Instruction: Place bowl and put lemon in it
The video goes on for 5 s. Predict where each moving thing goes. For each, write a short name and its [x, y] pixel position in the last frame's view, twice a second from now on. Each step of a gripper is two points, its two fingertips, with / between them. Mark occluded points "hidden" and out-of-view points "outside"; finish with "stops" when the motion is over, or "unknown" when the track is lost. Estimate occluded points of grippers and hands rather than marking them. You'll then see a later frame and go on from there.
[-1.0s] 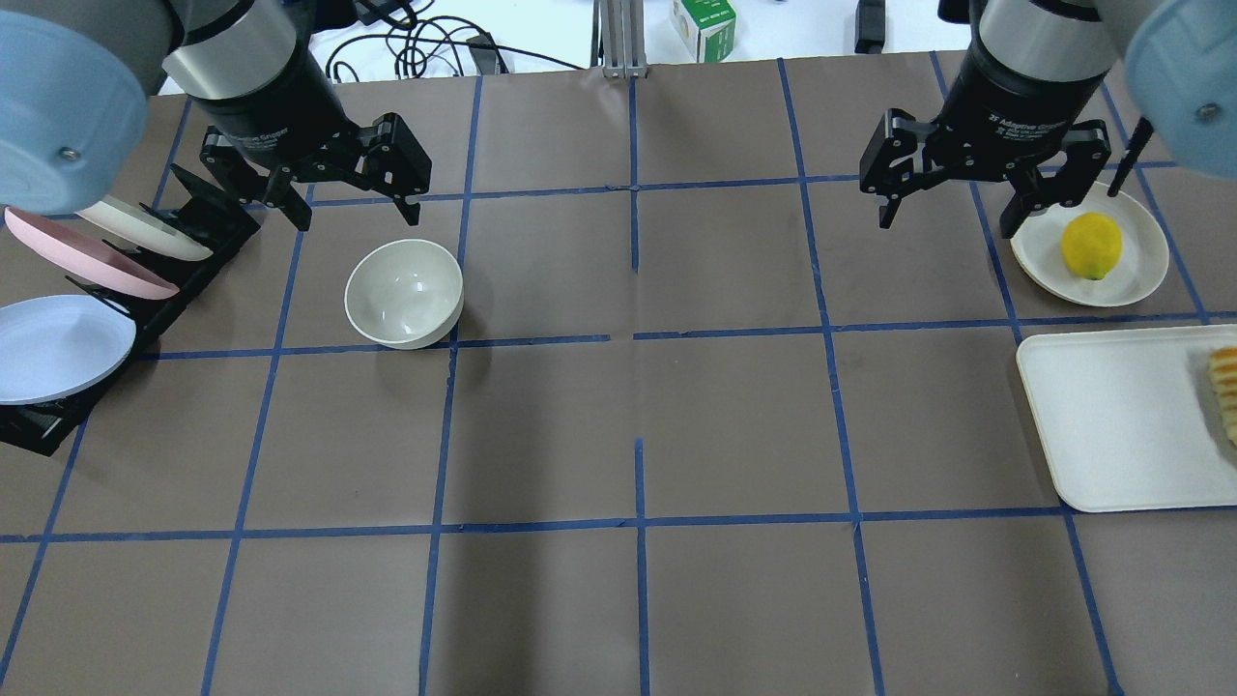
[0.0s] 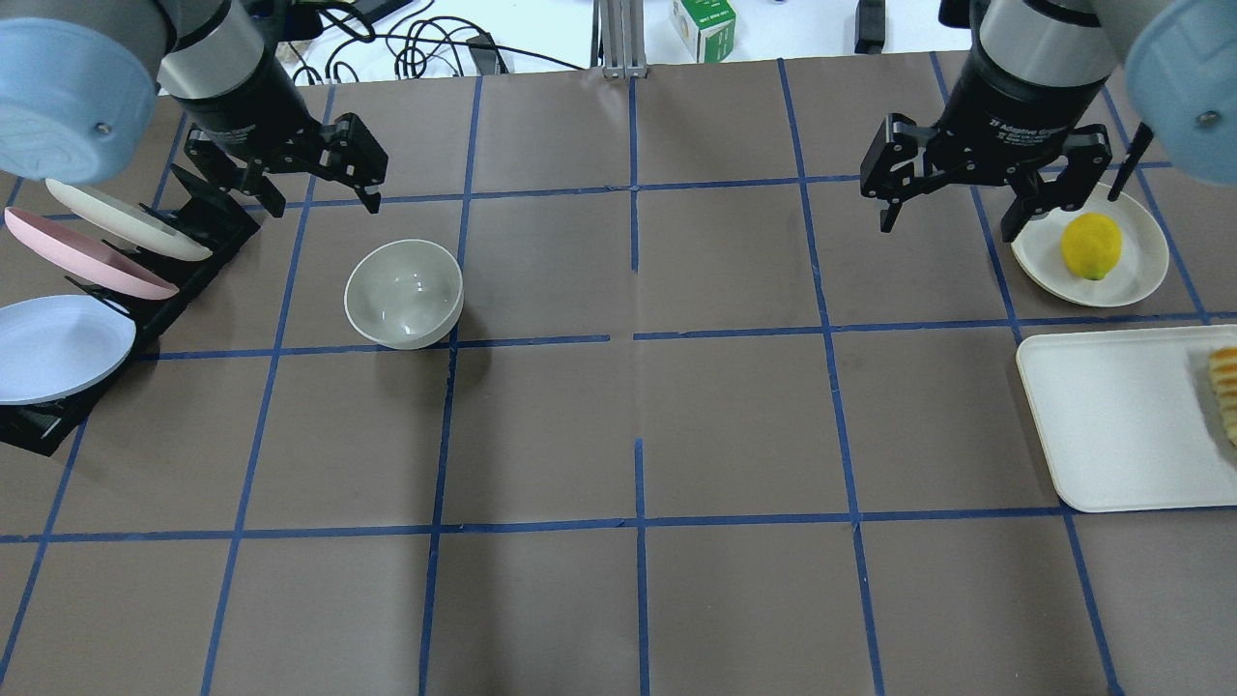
white bowl: [404, 294] [404, 294] [404, 294] [404, 294] [404, 294] [410, 290] [423, 283] [500, 275] [586, 289] [623, 304] [624, 307]
yellow lemon: [1090, 246] [1090, 246] [1090, 246] [1090, 246] [1090, 246] [1090, 246] [1090, 245] [1090, 241] [1099, 232] [1029, 228] [917, 232]
robot's left gripper: [280, 216]/[357, 210] [307, 251]/[373, 248] [321, 294]/[383, 289] [330, 300]/[387, 296] [359, 301]/[381, 299] [371, 303]/[371, 303] [370, 293]/[370, 293] [456, 289]/[456, 289] [567, 312]/[567, 312] [574, 320]/[577, 319] [523, 295]/[566, 286]
robot's right gripper: [890, 225]/[1001, 234] [887, 177]/[992, 187] [891, 196]/[991, 198] [947, 231]/[1040, 234] [1021, 254]/[1103, 252] [1067, 265]/[1139, 256] [1062, 272]/[1129, 262] [1068, 268]/[1112, 262] [1068, 253]/[1117, 250] [990, 245]/[1041, 247] [890, 246]/[942, 252]

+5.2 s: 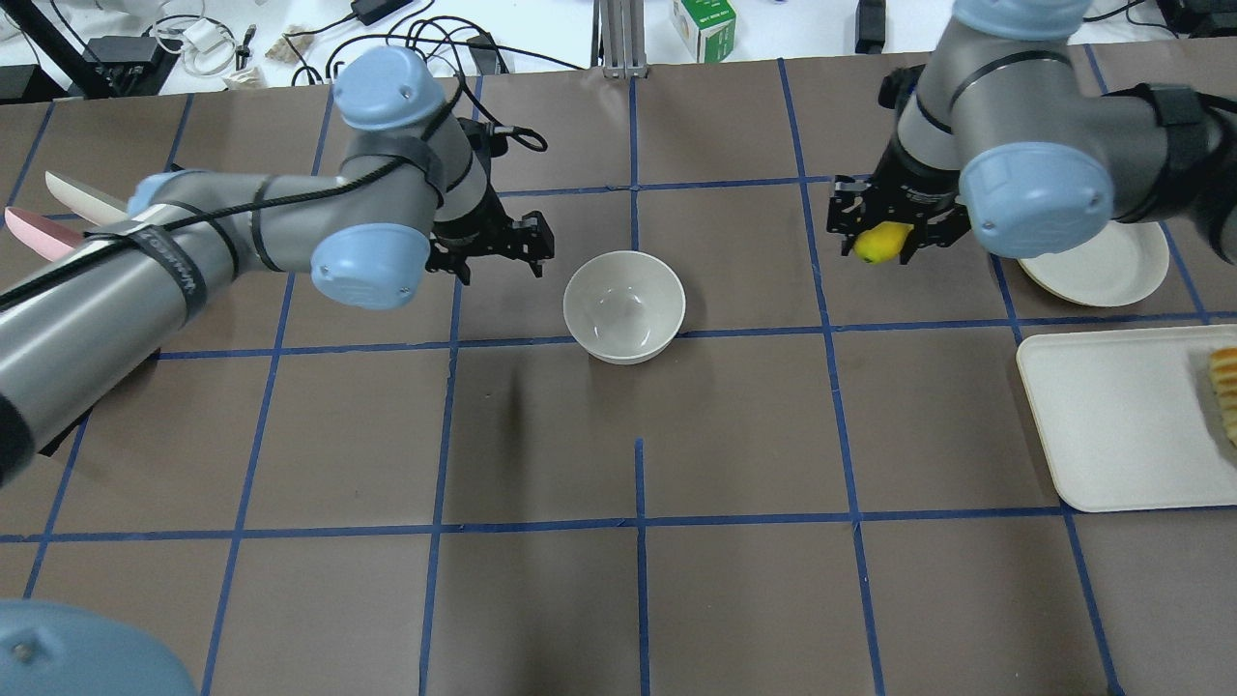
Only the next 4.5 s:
yellow lemon: [883, 234] [774, 260] [694, 281] [647, 301] [619, 321] stops
robot's left gripper: [473, 277]/[536, 269] [328, 216]/[418, 213] [261, 219]/[363, 220] [290, 233]/[386, 233] [300, 238]/[394, 238] [306, 237]/[399, 235] [294, 219]/[389, 214] stops
robot's right gripper: [848, 251]/[899, 258] [732, 276]/[782, 285] [654, 295]/[702, 303] [609, 322]/[655, 329] [595, 336]/[639, 342] [593, 338]/[645, 345] [589, 321]/[658, 330] [632, 288]/[706, 300] [738, 276]/[827, 285] [843, 305]/[949, 308]

